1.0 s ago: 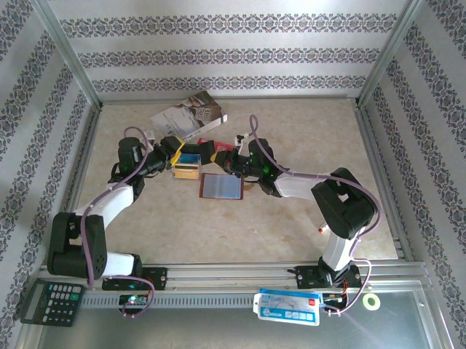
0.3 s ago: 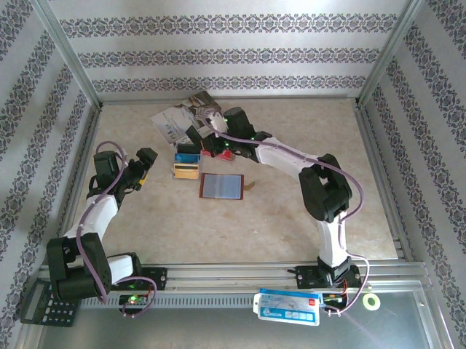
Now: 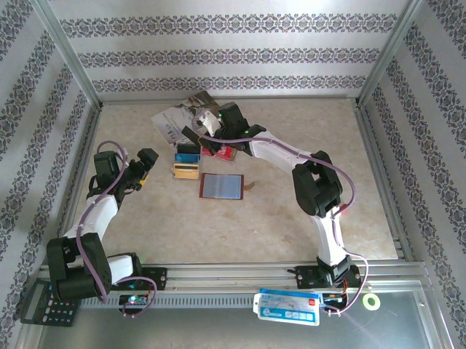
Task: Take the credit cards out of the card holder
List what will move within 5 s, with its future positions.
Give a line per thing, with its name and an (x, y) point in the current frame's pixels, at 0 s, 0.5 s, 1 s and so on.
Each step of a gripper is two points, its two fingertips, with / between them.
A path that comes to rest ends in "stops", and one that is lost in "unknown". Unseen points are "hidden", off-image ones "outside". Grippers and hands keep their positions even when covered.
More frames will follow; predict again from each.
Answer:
black credit card: (191, 135) (186, 145) (188, 148) (188, 148) (189, 148) (189, 148) (189, 148) (189, 148) (189, 148) hidden hidden
robot's left gripper: (148, 173)/(158, 155) (148, 173)/(158, 156) (149, 173)/(159, 156) (150, 173)/(160, 157) (166, 175)/(176, 165) (196, 185)/(204, 183) (201, 192)/(207, 191) (205, 191)/(210, 190) (211, 192)/(216, 191) (199, 174)/(211, 171) (130, 163)/(156, 155)
robot's right gripper: (200, 141)/(200, 141) (195, 145)/(195, 145) (197, 146)/(197, 144) (198, 145)/(201, 141) (220, 161)/(231, 159) (228, 181)/(237, 183) (229, 184)/(238, 187) (228, 183)/(236, 187) (228, 182)/(236, 186) (238, 159)/(250, 164) (302, 147)/(329, 154)

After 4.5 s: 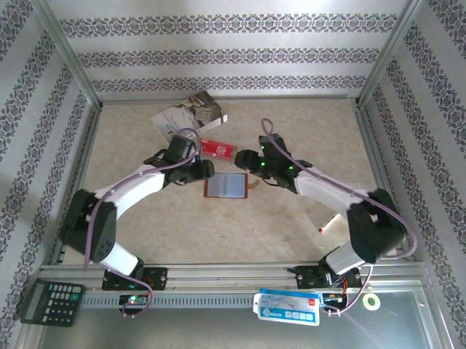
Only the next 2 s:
robot's left gripper: (200, 174)/(212, 172) (131, 162)/(157, 154) (122, 170)/(148, 166) (141, 166)/(166, 168) (135, 162)/(160, 161)
robot's right gripper: (238, 160)/(250, 165) (301, 146)/(328, 154) (317, 166)/(343, 172) (308, 160)/(333, 164) (307, 160)/(332, 163)

